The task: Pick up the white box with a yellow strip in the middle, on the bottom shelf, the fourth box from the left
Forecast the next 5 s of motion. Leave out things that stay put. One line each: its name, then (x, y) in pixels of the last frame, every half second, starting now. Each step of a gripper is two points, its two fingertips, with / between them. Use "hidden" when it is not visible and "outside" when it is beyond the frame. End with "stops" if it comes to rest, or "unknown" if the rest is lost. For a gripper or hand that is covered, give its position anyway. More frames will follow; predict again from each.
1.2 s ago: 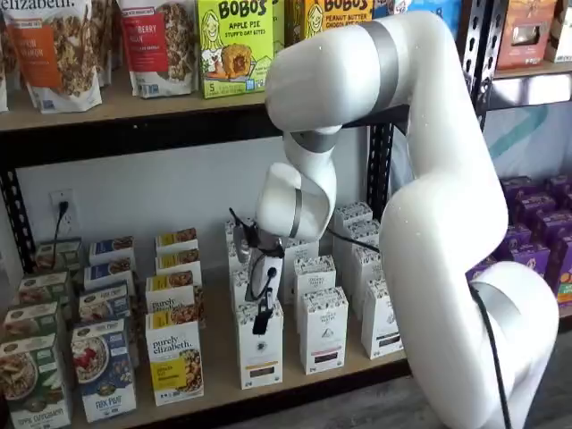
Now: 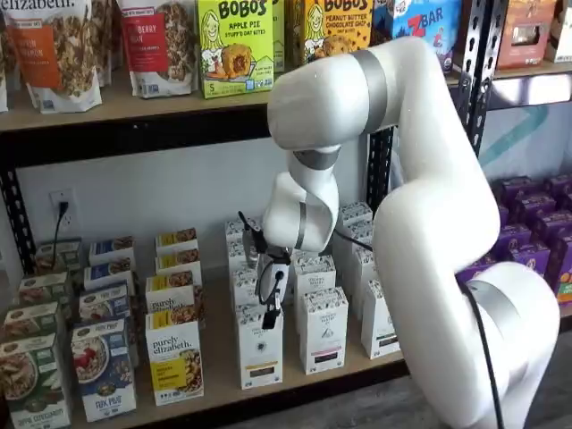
gripper: (269, 325)/(261, 296) (270, 325)/(262, 297) (267, 330)/(260, 303) (266, 336)/(258, 310) (265, 329)/(257, 302) (264, 329)/(257, 302) (264, 333)/(257, 306) (268, 338)/(260, 311) (268, 341)/(261, 314) (269, 337)/(261, 311) (267, 333)/(262, 314)

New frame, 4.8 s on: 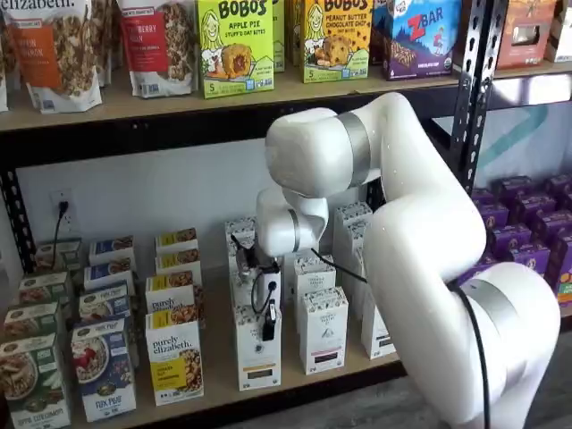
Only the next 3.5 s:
white box with yellow strip: (258, 347) (258, 347) (259, 348) (260, 349) (265, 356) (273, 363) (281, 363) (288, 363)
gripper: (268, 334)/(262, 314) (268, 333)/(262, 314) (268, 333)/(263, 316) (270, 333)/(266, 318) (276, 338)/(271, 324) (285, 347)/(280, 332) (292, 361)/(286, 342) (303, 355)/(296, 336)

